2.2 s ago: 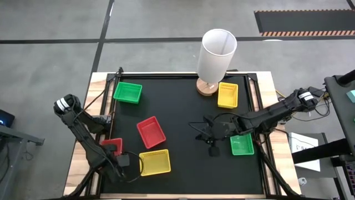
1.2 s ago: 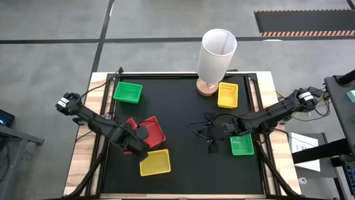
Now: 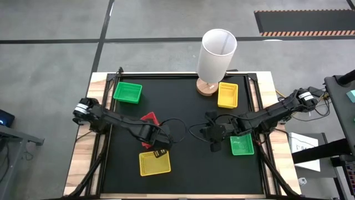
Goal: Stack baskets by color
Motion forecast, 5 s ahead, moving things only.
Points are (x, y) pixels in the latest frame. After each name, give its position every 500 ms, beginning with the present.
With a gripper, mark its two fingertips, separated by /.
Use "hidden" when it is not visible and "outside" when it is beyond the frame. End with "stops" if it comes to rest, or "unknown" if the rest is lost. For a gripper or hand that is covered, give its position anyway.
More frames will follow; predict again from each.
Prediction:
left gripper: (158, 134)/(159, 133) (157, 134)/(159, 133) (155, 135)/(161, 133) (155, 136)/(162, 132) (157, 140)/(164, 133) (154, 144)/(158, 137) (151, 146)/(154, 139) (150, 147)/(153, 141) stops
right gripper: (200, 132)/(200, 130) (200, 132)/(200, 130) (200, 132)/(200, 130) (200, 132)/(200, 130) (200, 132)/(200, 130) (194, 135)/(194, 130) (187, 116)/(190, 108) (183, 141)/(184, 133) (180, 166)/(178, 157) (173, 165)/(171, 157) (165, 165)/(164, 157)

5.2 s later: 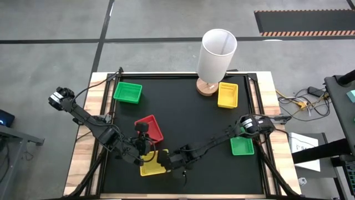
yellow plastic basket: (155, 163) (156, 162) (165, 155) (175, 149) (184, 143) (208, 122) (226, 108) (229, 96) stops
left gripper: (148, 148)/(152, 141) (148, 148)/(152, 141) (152, 145)/(155, 138) (156, 142)/(157, 135) (160, 139)/(160, 132) (161, 140)/(161, 133) (162, 139)/(162, 131) (164, 136)/(163, 129) stops
right gripper: (163, 164)/(161, 157) (161, 159)/(161, 158) (169, 156)/(169, 154) (177, 152)/(177, 150) (185, 148)/(185, 146) (206, 128)/(206, 126) (220, 113)/(220, 111) (222, 101)/(222, 99) (222, 97)/(222, 95) (223, 98)/(223, 96) (222, 100)/(222, 94)

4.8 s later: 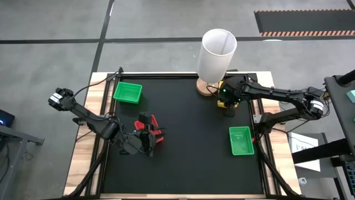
green plastic basket: (241, 141) (241, 141) (241, 141) (241, 141) (241, 141) (241, 141) (241, 141) (240, 140) (231, 138) (216, 134) (198, 128)
left gripper: (164, 136)/(164, 128) (164, 136)/(164, 128) (164, 136)/(164, 128) (164, 136)/(164, 128) (164, 134)/(164, 129) (169, 134)/(169, 133) (176, 139)/(176, 137) (177, 139)/(177, 138) (180, 144)/(180, 143) (183, 149)/(183, 147) (181, 145)/(181, 144)
right gripper: (223, 98)/(223, 96) (220, 101)/(221, 95) (220, 115)/(220, 109) (224, 134)/(225, 128) (232, 148)/(235, 143) (241, 152)/(246, 148) (245, 150)/(249, 147) (245, 148)/(247, 147) (237, 146)/(239, 145) (224, 143)/(225, 142) (208, 136)/(209, 135)

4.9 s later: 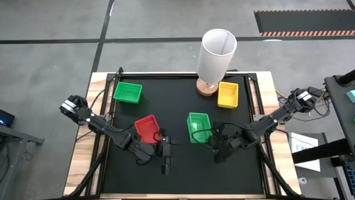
green plastic basket: (199, 128) (192, 130) (190, 131) (189, 132) (187, 133) (188, 134) (190, 136) (193, 136) (181, 111) (144, 84) (126, 86)
left gripper: (180, 145)/(180, 144) (186, 146)/(186, 143) (185, 145)/(185, 142) (184, 144)/(185, 141) (183, 143)/(184, 139) (181, 142)/(181, 141) (181, 142)/(182, 141) (185, 143)/(186, 142) (176, 126)/(177, 125) (141, 96)/(143, 96) (127, 94)/(129, 94)
right gripper: (210, 136)/(211, 135) (200, 137)/(201, 136) (199, 138)/(200, 137) (198, 138)/(198, 137) (196, 139)/(197, 138) (194, 142)/(196, 137) (194, 142)/(197, 134) (208, 145)/(210, 136) (217, 147)/(219, 137) (215, 146)/(219, 137) (214, 146)/(217, 136)

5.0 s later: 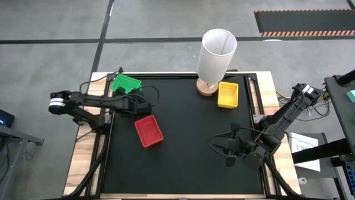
green plastic basket: (126, 86) (125, 86) (127, 89) (129, 91) stops
left gripper: (127, 94)/(129, 94) (126, 94)/(128, 94) (127, 96)/(129, 96) (128, 98)/(130, 97) (132, 107)/(137, 104) (152, 135)/(152, 130) (144, 129)/(144, 127) (140, 124)/(140, 123) (136, 119)/(136, 118) stops
right gripper: (214, 146)/(217, 136) (213, 144)/(217, 135) (213, 144)/(217, 135) (213, 144)/(217, 135) (212, 143)/(215, 134) (208, 135)/(209, 128) (210, 118)/(212, 115) (220, 109)/(221, 107) (230, 100)/(231, 98) (228, 104)/(229, 102) (227, 116)/(227, 114)

